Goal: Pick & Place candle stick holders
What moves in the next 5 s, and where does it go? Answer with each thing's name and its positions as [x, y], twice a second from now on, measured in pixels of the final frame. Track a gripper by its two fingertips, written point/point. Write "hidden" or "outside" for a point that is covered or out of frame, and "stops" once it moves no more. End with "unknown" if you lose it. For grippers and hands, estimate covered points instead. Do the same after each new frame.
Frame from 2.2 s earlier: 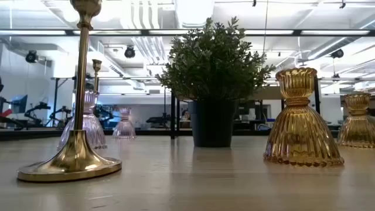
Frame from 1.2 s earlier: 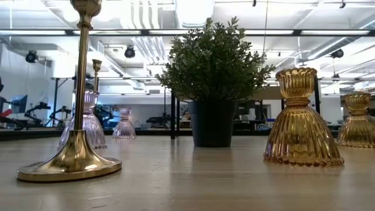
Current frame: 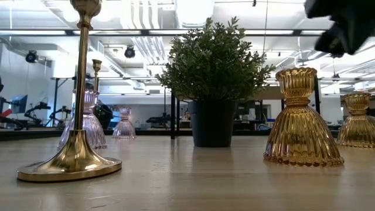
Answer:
amber ribbed glass candle holder: [358, 120] [358, 120] [359, 120] [360, 120] [345, 108] [301, 66] [266, 55] [267, 76] [272, 78] [273, 79] [274, 80]
robot's right gripper: [360, 53]/[358, 55] [374, 79]/[364, 84] outside/[363, 93] outside/[362, 106] [350, 91]/[349, 91] [295, 39]/[294, 39] [266, 46]/[266, 46] [267, 74]/[267, 74] [271, 73]/[271, 73] stops

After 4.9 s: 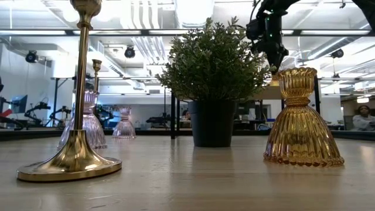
robot's right gripper: [273, 75]/[273, 75] [272, 75]/[273, 75] [273, 76]/[273, 76] [271, 75]/[274, 76] [272, 62]/[275, 63] [263, 17]/[261, 23] outside/[324, 3] outside outside outside outside

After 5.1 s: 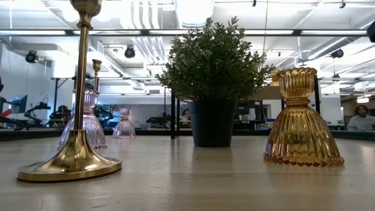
amber ribbed glass candle holder: hidden hidden hidden hidden hidden hidden [273, 29] [266, 48] [269, 67] [270, 72] [271, 74]
robot's right gripper: outside outside outside outside outside [326, 19]/[325, 20] [273, 15]/[272, 16] [269, 43]/[269, 43] [271, 61]/[271, 61] [271, 66]/[271, 66] [271, 67]/[272, 67]

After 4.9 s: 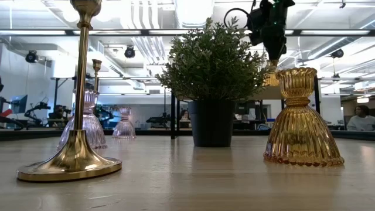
robot's right gripper: [271, 67]/[271, 67] [271, 69]/[271, 69] [269, 70]/[269, 70] [268, 70]/[268, 71] [268, 70]/[270, 72] [269, 65]/[271, 67] [269, 30]/[270, 34] outside outside outside outside

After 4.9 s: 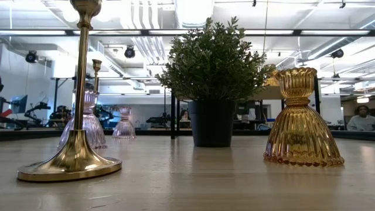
amber ribbed glass candle holder: [302, 117] [302, 117] [302, 117] [302, 117] [304, 117] [322, 116] [335, 71] [298, 22] [274, 30] [288, 57] [295, 69]
robot's right gripper: outside outside [354, 24]/[322, 38] [324, 41]/[297, 52] [327, 79]/[302, 86] [321, 92]/[316, 93] [346, 38]/[345, 38] outside [275, 13]/[275, 13] [293, 50]/[293, 50] [295, 57]/[295, 57]

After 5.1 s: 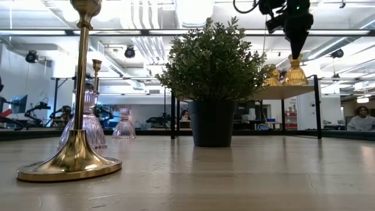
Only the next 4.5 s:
robot's right gripper: [294, 60]/[294, 60] [291, 65]/[291, 65] [290, 65]/[290, 65] [289, 65]/[289, 65] [290, 58]/[290, 58] [273, 25]/[272, 29] outside outside outside outside

